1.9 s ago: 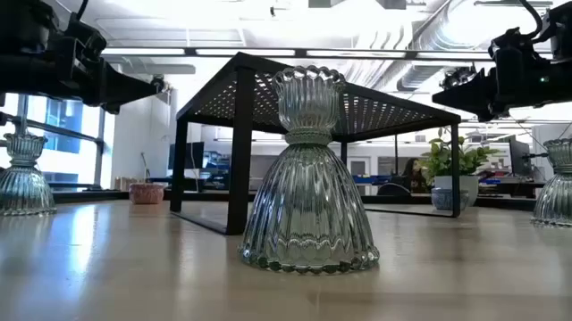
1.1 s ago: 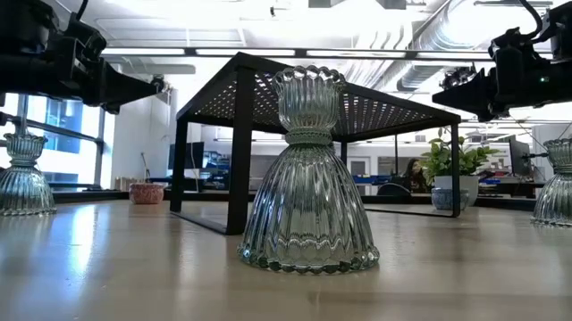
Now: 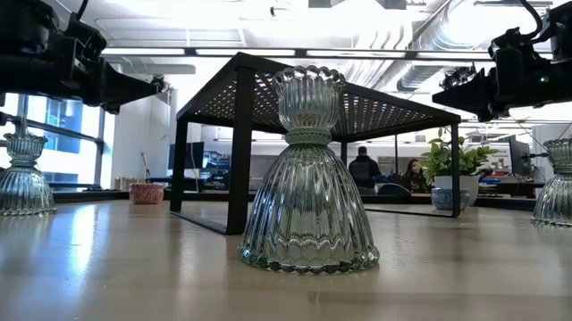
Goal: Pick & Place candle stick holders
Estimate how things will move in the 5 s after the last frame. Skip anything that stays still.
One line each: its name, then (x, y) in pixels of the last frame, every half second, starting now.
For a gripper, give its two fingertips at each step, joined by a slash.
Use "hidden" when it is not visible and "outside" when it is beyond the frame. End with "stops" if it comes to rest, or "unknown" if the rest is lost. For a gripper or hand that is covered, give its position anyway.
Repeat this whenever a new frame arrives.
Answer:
robot's left gripper: (156, 91)/(156, 91) (156, 96)/(156, 96) (158, 94)/(158, 94) (158, 109)/(158, 109) (161, 103)/(161, 103) (159, 110)/(159, 110) (158, 114)/(158, 114) (163, 99)/(163, 99) (165, 113)/(165, 113) stops
robot's right gripper: (432, 101)/(432, 101) (432, 101)/(432, 101) (432, 92)/(432, 92) (436, 117)/(436, 117) (425, 134)/(425, 134) (398, 129)/(398, 129) (411, 142)/(411, 142) (440, 157)/(450, 159) (438, 180)/(465, 181) (435, 194)/(461, 194) (437, 203)/(459, 201)

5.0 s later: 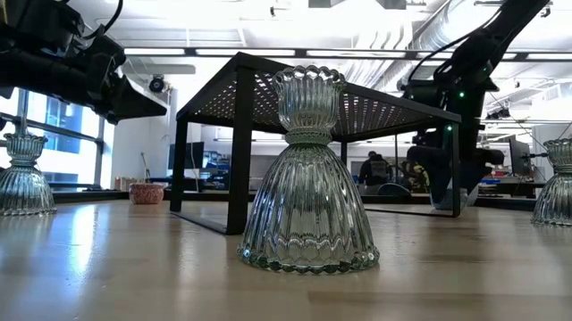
blue patterned candle holder: (449, 199) (440, 156) (431, 114) (423, 89) (415, 92) (408, 94) stops
robot's left gripper: (166, 112)/(166, 112) (166, 110)/(166, 110) (168, 103)/(168, 103) (169, 100)/(169, 100) (170, 95)/(170, 95) (170, 94)/(170, 94) (170, 95)/(170, 95) (170, 95)/(170, 95) (191, 102)/(191, 102) (191, 116)/(191, 116) (190, 122)/(190, 122)
robot's right gripper: (437, 203)/(459, 201) (444, 141)/(464, 143) (426, 73)/(441, 85) (417, 101)/(427, 109) (404, 99)/(413, 108) (419, 99)/(424, 109) (460, 84)/(459, 98) (419, 96)/(419, 96) (393, 102)/(394, 103) (352, 100)/(352, 100) (307, 119)/(312, 123)

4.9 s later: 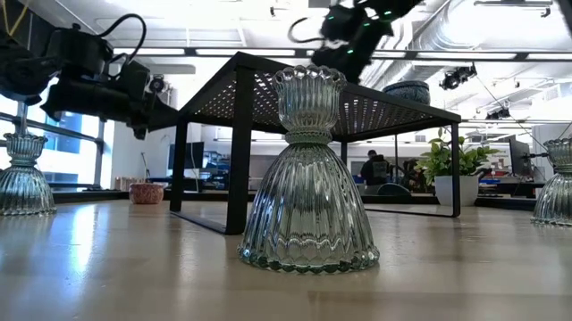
small clear glass candle holder: hidden hidden hidden hidden hidden hidden hidden (343, 76) (346, 79) (349, 82) (352, 86)
robot's right gripper: (317, 114)/(319, 116) (284, 140)/(299, 146) (280, 153)/(296, 156) (281, 163)/(297, 165) (282, 169)/(292, 170) (282, 146)/(291, 149) (309, 81)/(318, 87) (336, 76)/(344, 82) (341, 87)/(349, 93) stops

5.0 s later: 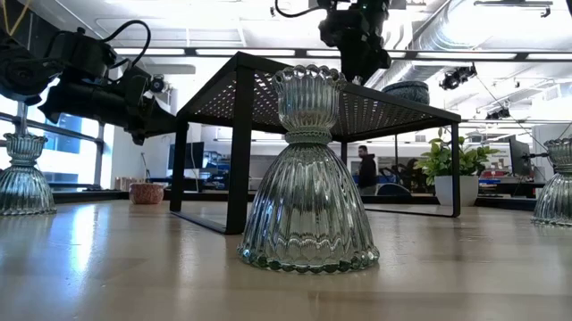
ribbed green glass candlestick holder: (23, 177) (23, 177) (23, 177) (23, 177) (23, 177) (23, 177) (23, 177) (23, 177) (23, 177) (24, 177) (26, 157)
robot's left gripper: (189, 127)/(189, 127) (189, 127)/(189, 127) (189, 127)/(189, 127) (189, 127)/(189, 127) (201, 122)/(201, 122) (162, 97)/(162, 97) (74, 79)/(78, 73) (27, 97)/(51, 96) (17, 130)/(40, 133) (21, 156)/(39, 158) (16, 139)/(26, 140)
robot's right gripper: (345, 88)/(352, 94) (343, 87)/(353, 95) (348, 66)/(357, 77) (360, 58)/(361, 59) (380, 60)/(381, 60) (389, 59)/(389, 59) (391, 69)/(391, 69) (392, 76)/(392, 76) stops

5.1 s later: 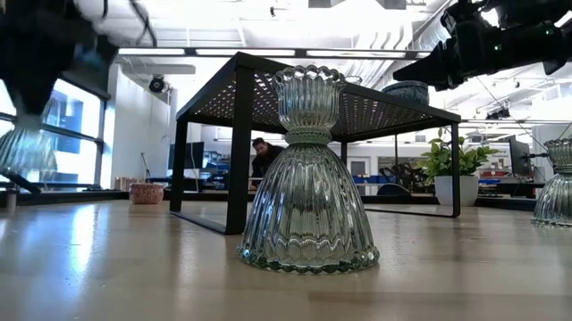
ribbed green glass candlestick holder: (26, 137) (162, 40) (258, 59) hidden hidden hidden hidden hidden hidden hidden hidden
robot's left gripper: (24, 113)/(34, 113) (153, 27)/(162, 18) (255, 57)/(259, 48) (292, 78)/(296, 70) (298, 85)/(302, 78) (299, 90)/(303, 83) (299, 92)/(305, 84) (300, 88)/(304, 79) (291, 89)/(291, 88) (300, 102)/(300, 102) (305, 94)/(305, 94)

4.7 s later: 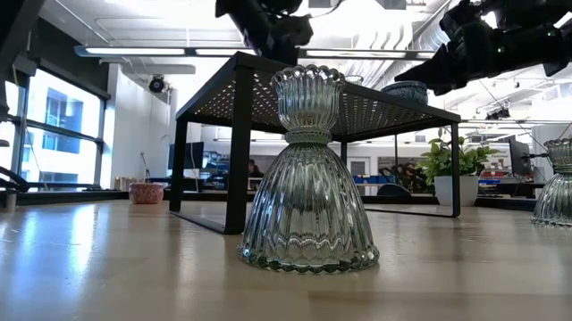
robot's left gripper: (303, 97)/(303, 96) (306, 93)/(306, 92) (283, 78)/(283, 78) (208, 106)/(208, 106) (160, 116)/(160, 116) (136, 96)/(136, 96) (143, 121)/(143, 121) (145, 159)/(159, 158) (147, 169)/(166, 165) (141, 169)/(160, 167) (138, 183)/(156, 184)

